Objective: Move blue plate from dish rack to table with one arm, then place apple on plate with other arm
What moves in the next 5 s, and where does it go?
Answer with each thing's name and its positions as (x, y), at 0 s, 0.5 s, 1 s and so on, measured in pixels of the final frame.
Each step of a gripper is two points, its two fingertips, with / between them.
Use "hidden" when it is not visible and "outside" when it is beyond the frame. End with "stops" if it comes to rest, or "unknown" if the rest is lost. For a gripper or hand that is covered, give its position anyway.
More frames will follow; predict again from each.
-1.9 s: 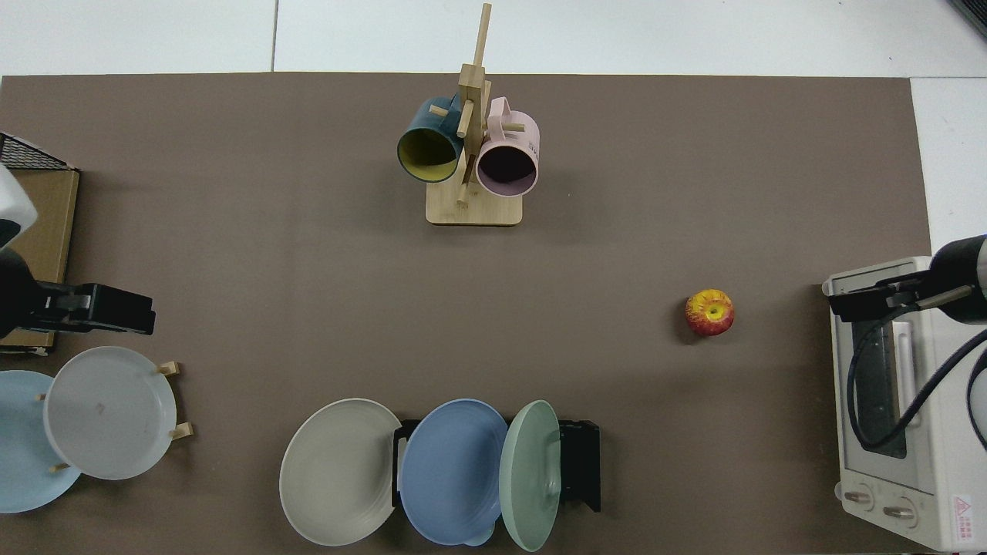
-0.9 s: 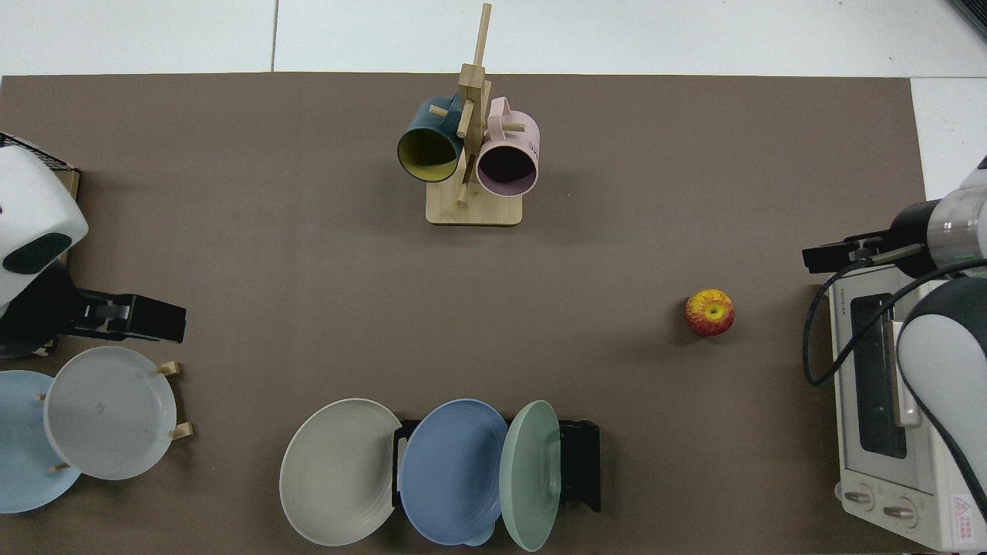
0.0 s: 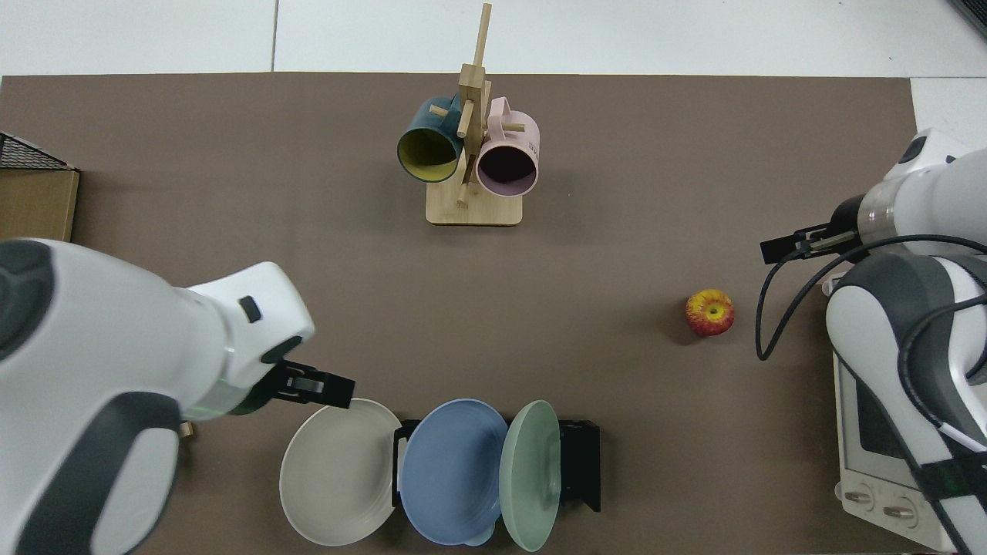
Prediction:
blue plate: (455, 472) (455, 472) (455, 472) (458, 474) (435, 446) (386, 372) (368, 329) (376, 317) (410, 309) (438, 302) (456, 301)
red-yellow apple: (709, 311) (709, 311) (709, 311) (709, 311) (709, 311) (710, 302) (714, 281) (732, 263) (762, 246) (789, 255) (798, 269)
robot's left gripper: (374, 403)/(304, 386) (423, 438)/(363, 421) (447, 464)/(397, 450) (435, 470)/(425, 468) (389, 441)/(380, 439) (338, 357)/(328, 357) (338, 325)/(332, 325) (355, 306)/(350, 307) (409, 307)/(403, 307) (413, 298)/(406, 298) (414, 294)/(389, 292)
robot's right gripper: (827, 238)/(764, 254) (774, 273)/(717, 292) (755, 310)/(703, 328) (743, 318)/(693, 336) (738, 312)/(689, 328) (727, 307)/(691, 320) (737, 270)/(698, 283) (769, 249)/(727, 261) (797, 249)/(752, 260) (817, 268)/(772, 280) (823, 273)/(779, 285)

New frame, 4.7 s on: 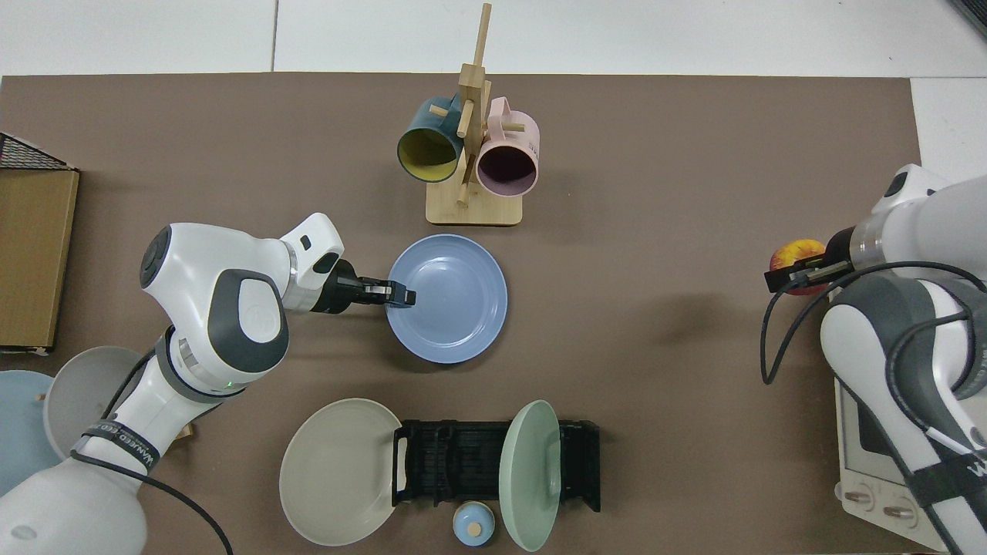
red-yellow apple: (799, 267) (792, 271) (638, 269) (565, 278) (469, 321) (464, 313) (463, 305) (460, 298) stops
robot's left gripper: (417, 298)/(404, 298) (407, 274)/(371, 270) (378, 264)/(317, 251) (325, 286)/(252, 269) (281, 281)/(199, 264) (241, 303)/(151, 291) (231, 305)/(142, 296) (216, 320)/(122, 311) stops
robot's right gripper: (825, 272)/(780, 284) (816, 273)/(771, 285) (658, 274)/(613, 278) (538, 309)/(494, 305) (481, 330)/(439, 324) (482, 322)/(441, 316) (482, 310)/(442, 305) (486, 311)/(439, 305) (502, 292)/(448, 282) (586, 263)/(526, 249) (721, 274)/(655, 269)

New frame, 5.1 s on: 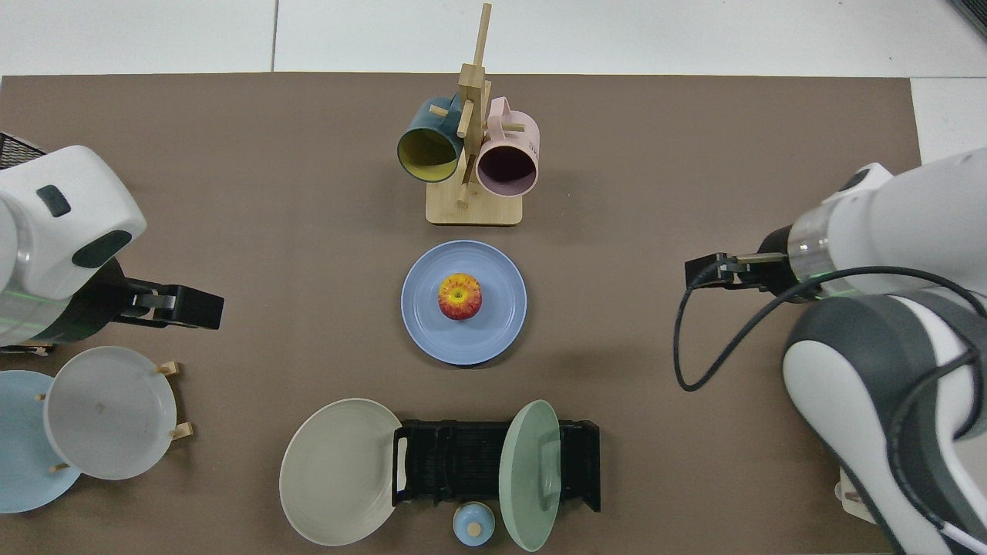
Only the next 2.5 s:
robot's right gripper: (753, 282)/(686, 280) (891, 325)/(820, 331) (935, 293)/(858, 303) (925, 288)/(849, 297) stops

